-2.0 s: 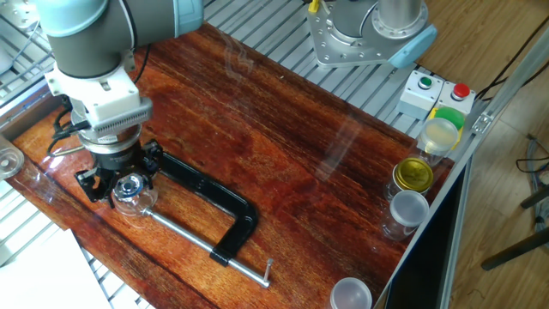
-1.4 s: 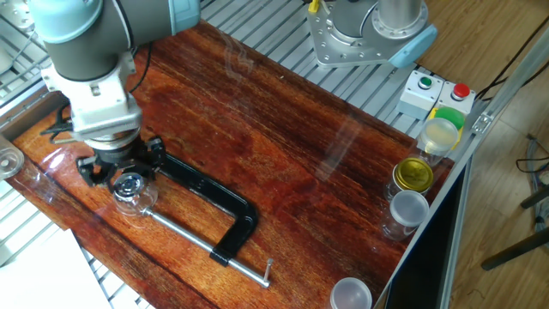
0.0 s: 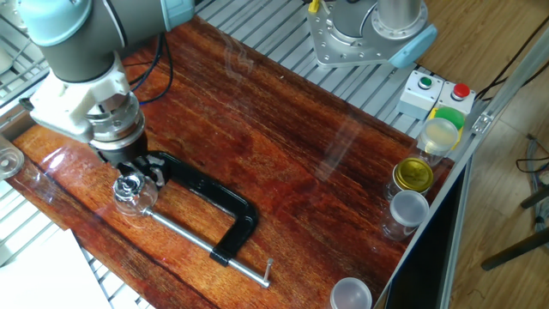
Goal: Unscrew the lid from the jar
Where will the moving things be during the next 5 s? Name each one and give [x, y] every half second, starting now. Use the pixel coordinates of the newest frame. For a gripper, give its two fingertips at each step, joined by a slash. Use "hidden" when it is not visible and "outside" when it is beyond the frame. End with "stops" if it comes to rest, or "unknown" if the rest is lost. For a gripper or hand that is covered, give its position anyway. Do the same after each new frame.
gripper: [160, 186]/[130, 175] [155, 191]/[128, 177] [152, 191]/[126, 177] [149, 191]/[124, 177] [149, 191]/[125, 176] [148, 192]/[125, 177] [151, 192]/[126, 177] [150, 192]/[123, 177] [147, 194]/[121, 179] stops

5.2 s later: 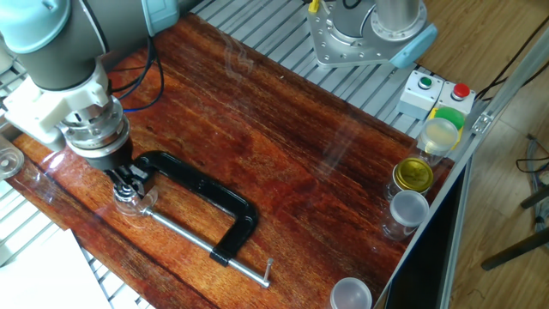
gripper: [141, 194]/[123, 182] [143, 196]/[124, 187] [147, 192]/[125, 188] [149, 187]/[126, 188] [142, 184]/[120, 189] [138, 187]/[116, 194] [146, 182]/[110, 194] [152, 179]/[116, 185] [155, 182]/[122, 177] [151, 190]/[122, 179] [148, 193]/[124, 181]

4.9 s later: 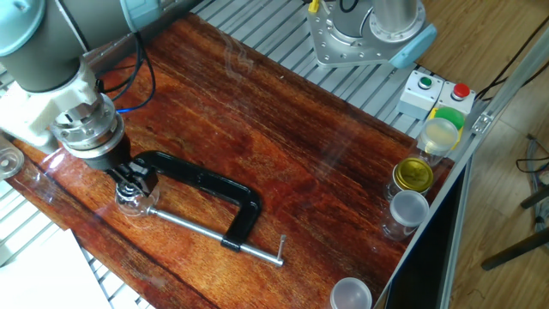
small silver metal lid: [131, 185] [131, 185] [130, 186] [129, 187] [127, 187] [126, 185] [131, 180] [131, 178] [126, 177] [121, 173] [115, 161]
gripper: [149, 193]/[123, 180] [147, 193]/[124, 180] [142, 193]/[121, 180] [139, 193]/[120, 181] [135, 191]/[119, 182] [141, 191]/[121, 187] [151, 183]/[128, 186] [148, 175]/[125, 183] [140, 177]/[117, 186] [137, 171]/[115, 180] [130, 162]/[109, 167]

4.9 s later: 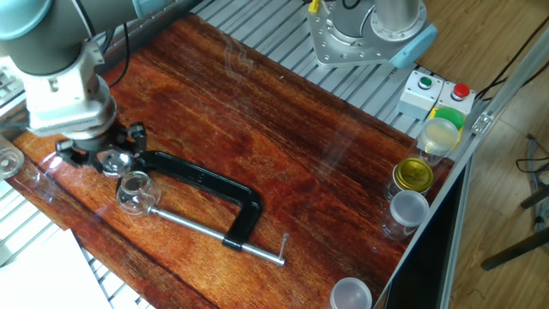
small silver metal lid: [116, 163] [112, 153] [119, 153] [123, 154] [124, 159] [134, 151] [130, 158] [122, 173] [118, 168] stops
gripper: [131, 163]/[110, 168] [126, 155]/[108, 154] [137, 156]/[119, 153] [134, 157]/[118, 153] [135, 162]/[120, 158] [146, 156]/[131, 151] [142, 162]/[127, 157] [133, 177]/[119, 171] [130, 168]/[116, 163] stops

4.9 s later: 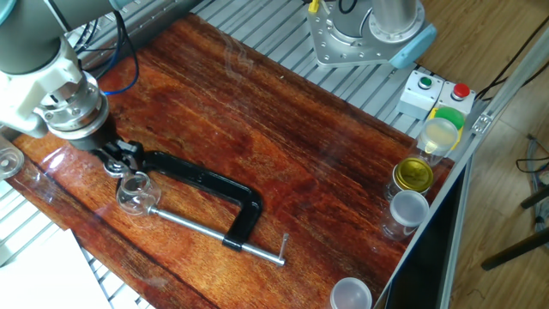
small silver metal lid: [118, 166] [115, 167] [116, 170] [121, 162] [133, 145] [140, 136] [143, 128] [148, 125] [153, 128] [158, 134] [160, 136]
gripper: [130, 167]/[117, 162] [128, 170]/[114, 164] [128, 172]/[115, 166] [132, 166]/[119, 161] [146, 148]/[133, 143] [153, 139]/[139, 135] [154, 133]/[140, 128] [158, 128]/[145, 124] [164, 134]/[146, 129] [174, 139]/[147, 133] [173, 136]/[145, 130]

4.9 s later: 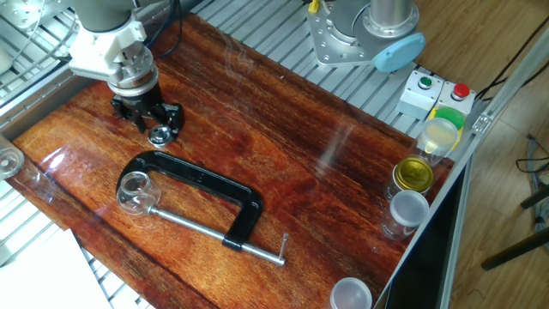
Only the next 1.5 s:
gripper: [175, 138]/[147, 132] [167, 129]/[140, 123] [162, 118]/[136, 110] [163, 117]/[140, 108]

